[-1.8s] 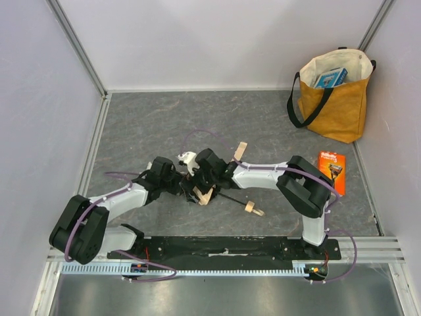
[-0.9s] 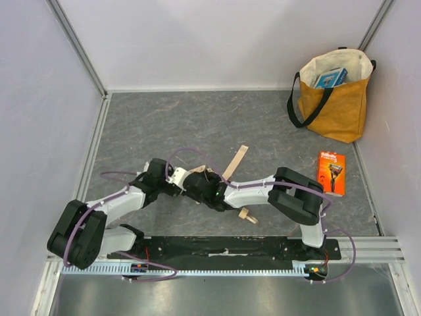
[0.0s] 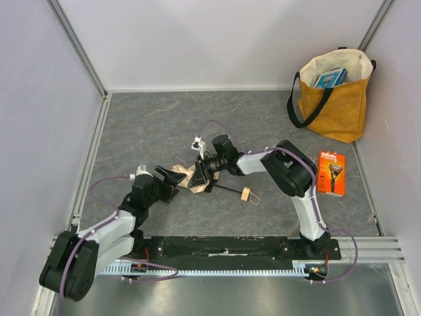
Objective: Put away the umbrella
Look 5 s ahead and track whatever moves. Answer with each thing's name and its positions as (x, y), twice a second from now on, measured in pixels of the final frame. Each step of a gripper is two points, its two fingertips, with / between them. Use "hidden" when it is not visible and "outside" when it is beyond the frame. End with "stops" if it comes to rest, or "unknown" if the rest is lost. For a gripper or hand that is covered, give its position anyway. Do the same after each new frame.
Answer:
beige folding umbrella: (207, 181) (208, 182) (209, 182) (209, 182) (209, 184) (209, 185) (209, 185) (208, 187) stops
robot's left gripper: (178, 189)/(185, 175) (185, 184)/(191, 169) (189, 178)/(191, 170) (189, 178)/(192, 171) (190, 180)/(193, 172) (192, 183)/(196, 176) (192, 183)/(196, 176) (192, 184)/(195, 177) (183, 190)/(188, 179) (178, 191)/(184, 177) (178, 195)/(185, 181)
robot's right gripper: (191, 188)/(193, 185) (193, 189)/(194, 187) (195, 185)/(197, 184) (189, 190)/(198, 182) (193, 185)/(207, 171) (197, 201)/(207, 183) (193, 193)/(203, 175) (198, 187)/(200, 183) (192, 190)/(195, 185) stops

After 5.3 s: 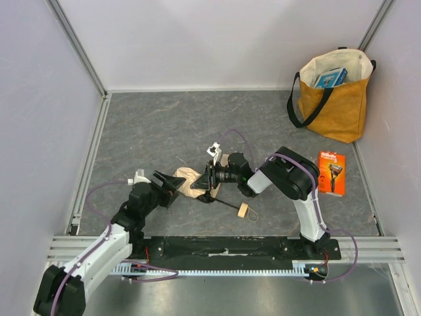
robot's left gripper: (177, 193)/(184, 180) (180, 192)/(188, 176) (185, 184)/(188, 176) (185, 185)/(192, 167) (185, 193)/(192, 176) (191, 192)/(198, 174) (193, 184)/(195, 181) (193, 184)/(194, 182) (194, 184)/(195, 183) (194, 179)/(195, 177) (192, 177)/(193, 175)
robot's right gripper: (192, 188)/(194, 186) (192, 188)/(194, 186) (194, 182)/(196, 181) (194, 181)/(196, 180) (195, 185)/(196, 184) (197, 184)/(198, 183) (196, 184)/(197, 182) (190, 192)/(199, 184) (224, 176)/(239, 179) (221, 191)/(231, 198) (212, 187)/(219, 194)

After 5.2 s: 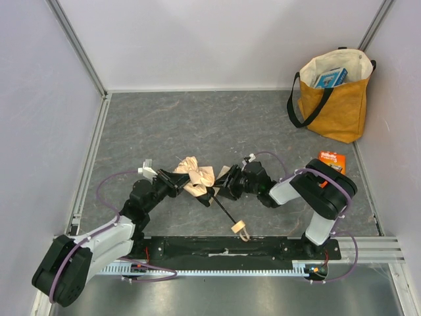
robot's left gripper: (192, 176)/(192, 175) (192, 177)/(192, 176) (196, 176)/(196, 175) (194, 181)/(194, 180) (194, 183)/(194, 181) (194, 183)/(194, 181) (193, 184)/(193, 182) (193, 184)/(193, 182) (182, 179)/(183, 177) (187, 184)/(187, 182) (189, 184)/(190, 182)
robot's right gripper: (211, 185)/(217, 191) (212, 177)/(212, 177) (201, 167)/(201, 167) (204, 159)/(204, 159) (209, 153)/(209, 153) (229, 178)/(239, 178) (253, 226)/(253, 226) (246, 226)/(246, 226) (240, 207)/(240, 207) (254, 204)/(254, 204) (267, 218)/(267, 218)

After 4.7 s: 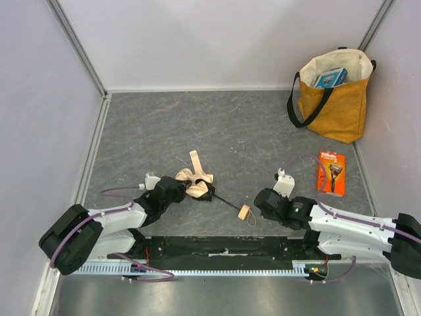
beige folding umbrella: (205, 189) (203, 188) (199, 186) (199, 186) (200, 188) (200, 188) (199, 190) (199, 189) (198, 187) (198, 184) (199, 180)
robot's left gripper: (189, 184)/(190, 182) (190, 184)/(190, 182) (191, 186)/(191, 184) (192, 186)/(193, 184) (193, 187)/(193, 184) (194, 186)/(195, 184) (193, 190)/(194, 187) (193, 188)/(194, 186) (183, 193)/(188, 178) (178, 193)/(186, 180) (184, 188)/(193, 176)
robot's right gripper: (263, 209)/(263, 209) (251, 213)/(251, 213) (216, 183)/(216, 183) (211, 196)/(224, 182) (192, 191)/(199, 171) (194, 192)/(201, 176) (199, 201)/(205, 184) (200, 189)/(202, 185) (197, 187)/(201, 180) stops

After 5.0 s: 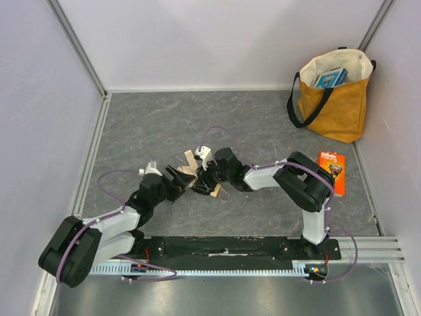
robot's left gripper: (185, 189)/(193, 177) (184, 184)/(192, 171) (177, 187)/(185, 172) (182, 186)/(190, 171) (185, 178)/(196, 163) (190, 181)/(200, 166) (193, 178)/(200, 165) (195, 177)/(197, 173) (196, 181)/(199, 175) (197, 181)/(200, 176) (193, 185)/(196, 179)
robot's right gripper: (195, 187)/(199, 181) (194, 186)/(197, 181) (197, 188)/(200, 183) (199, 185)/(203, 180) (200, 183)/(204, 178) (200, 182)/(204, 177) (197, 182)/(201, 178) (197, 187)/(201, 183) (197, 192)/(202, 183) (196, 194)/(201, 178) (193, 196)/(197, 180)

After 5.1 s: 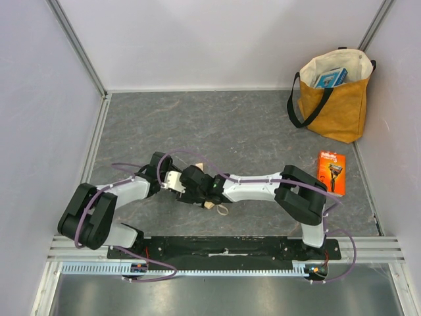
robot's left gripper: (192, 186)/(195, 180) (193, 187)/(196, 181) (194, 187)/(196, 181) (190, 192)/(197, 176) (191, 188)/(200, 174) (194, 184)/(201, 173) (196, 178)/(200, 173) (196, 178)/(200, 172) (196, 183)/(199, 176) (196, 183)/(198, 176) (196, 181)/(203, 168)
robot's right gripper: (192, 197)/(196, 181) (195, 192)/(199, 180) (196, 189)/(199, 181) (199, 188)/(203, 181) (197, 194)/(201, 187) (195, 190)/(199, 186) (195, 190)/(199, 186) (196, 188)/(202, 183) (200, 187)/(203, 181) (200, 187)/(203, 180) (206, 183)/(210, 177)

